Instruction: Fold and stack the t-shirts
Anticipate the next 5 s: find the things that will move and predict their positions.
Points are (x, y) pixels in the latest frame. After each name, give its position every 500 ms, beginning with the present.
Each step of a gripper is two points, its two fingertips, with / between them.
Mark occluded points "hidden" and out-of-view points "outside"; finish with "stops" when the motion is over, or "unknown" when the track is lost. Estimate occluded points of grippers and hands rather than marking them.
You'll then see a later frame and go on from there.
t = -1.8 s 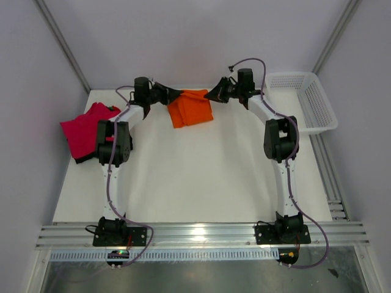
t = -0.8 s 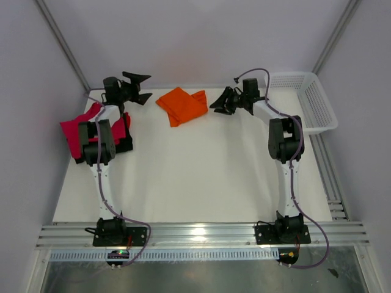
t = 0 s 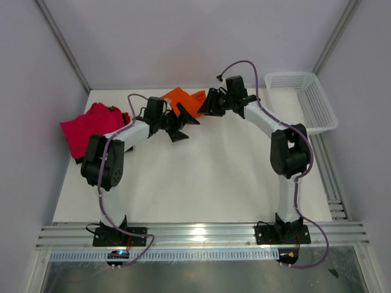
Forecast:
orange t-shirt: (183, 106) (183, 106) (183, 106) (184, 110) (193, 126) (202, 142) (204, 146) stops
robot's left gripper: (188, 136)/(198, 122) (176, 157)/(189, 145) (171, 153)/(184, 141) (166, 158)/(179, 146) (165, 158)/(178, 146) (167, 159)/(181, 148) (169, 160)/(182, 148) (168, 158)/(181, 146) stops
robot's right gripper: (199, 112)/(204, 114) (199, 107)/(204, 109) (189, 100)/(193, 102) (190, 109)/(195, 112) (197, 134)/(203, 137) (204, 159)/(210, 160) (198, 123)/(205, 123) (216, 128)/(223, 128) (214, 123)/(222, 125) (208, 128)/(215, 129) (211, 130)/(213, 131)

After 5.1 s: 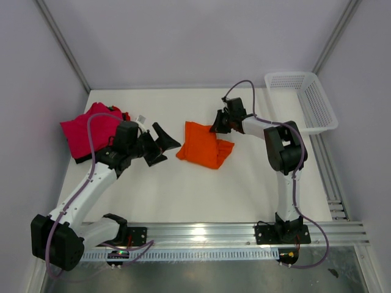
orange t-shirt: (204, 146) (204, 146) (210, 144) (216, 145) (217, 150) (216, 149) (216, 142) stops
robot's right gripper: (211, 131)/(211, 131) (211, 131)/(211, 131) (216, 122)/(216, 122) (225, 127)/(226, 127) (230, 138)/(230, 138) (228, 137)/(228, 137) (224, 123)/(225, 123) (224, 122)/(231, 124) (229, 111)/(237, 113) (208, 127)/(215, 128) (201, 135)/(207, 137)

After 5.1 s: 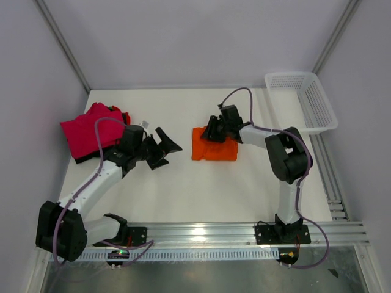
orange t-shirt: (216, 142) (216, 143) (216, 143) (216, 142) (218, 144) (220, 149) (211, 167) (203, 171) stops
robot's left gripper: (168, 161)/(181, 148) (168, 161)/(181, 149) (167, 161)/(180, 149) (166, 164)/(179, 152) (166, 163)/(179, 151) (166, 163)/(179, 151) (166, 162)/(179, 150) (166, 163)/(179, 151) (166, 165)/(179, 153) (165, 166)/(178, 153) (164, 169)/(177, 156)
robot's right gripper: (201, 137)/(207, 139) (200, 132)/(205, 134) (211, 129)/(217, 131) (217, 130)/(224, 131) (233, 137)/(240, 137) (237, 147)/(244, 146) (229, 174)/(236, 177) (213, 171)/(219, 175) (217, 159)/(224, 162) (203, 160)/(210, 160) (194, 162)/(200, 162)

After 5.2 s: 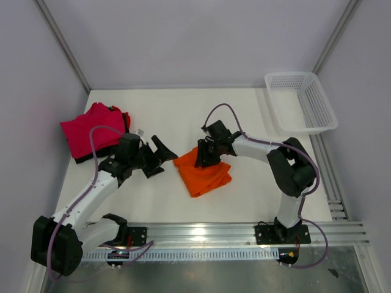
orange t-shirt: (202, 170) (206, 168) (213, 164) (218, 163) (218, 163) (219, 163) (220, 163) (221, 164) (215, 161) (195, 152) (169, 138)
robot's left gripper: (164, 169)/(177, 156) (163, 169)/(176, 157) (162, 170)/(176, 158) (170, 183)/(184, 171) (189, 169)/(200, 158) (201, 175)/(213, 165) (202, 176)/(210, 169) (208, 173)/(208, 173) (206, 167)/(206, 167) (180, 158)/(181, 158) (157, 134)/(158, 134)
robot's right gripper: (196, 166)/(202, 166) (200, 162)/(207, 163) (209, 156)/(216, 158) (216, 146)/(224, 148) (223, 152)/(231, 154) stops

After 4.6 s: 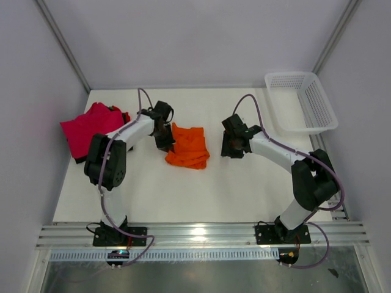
orange t-shirt: (188, 148) (161, 134) (145, 125) (136, 118) (126, 118) (114, 119) (102, 121) (94, 125) (91, 129) (92, 131) (92, 132)
robot's left gripper: (172, 152)/(173, 152) (155, 129)/(155, 129) (141, 120)/(141, 120) (131, 115)/(132, 115) (120, 111)/(121, 111) (99, 113)/(99, 113) (84, 120)/(84, 120) (74, 137)/(86, 124) (70, 131)/(82, 117) (91, 139)/(101, 126) (96, 143)/(104, 131)
robot's right gripper: (224, 155)/(231, 157) (223, 155)/(230, 156) (222, 157)/(229, 158) (221, 158)/(228, 159) (221, 159)/(228, 160) (221, 160)/(228, 161) (222, 160)/(229, 162) (221, 160)/(228, 161) (216, 157)/(223, 159) stops

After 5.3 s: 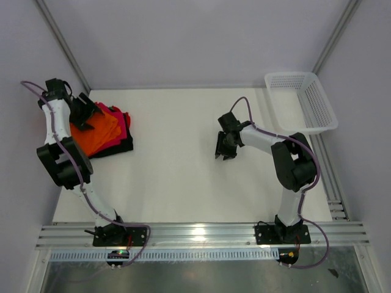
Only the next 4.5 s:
robot's left gripper: (95, 127)/(104, 114) (107, 129)/(115, 118) (108, 126)/(116, 115) (103, 114)/(113, 102) (117, 133)/(125, 122) (104, 117)/(114, 106) (90, 133)/(102, 123) (92, 138)/(104, 128) (73, 128)/(87, 118) (83, 144)/(95, 137)
robot's right gripper: (217, 157)/(223, 159) (220, 160)/(227, 161) (225, 163)/(232, 164) (223, 165)/(230, 166) (224, 166)/(230, 167) stops

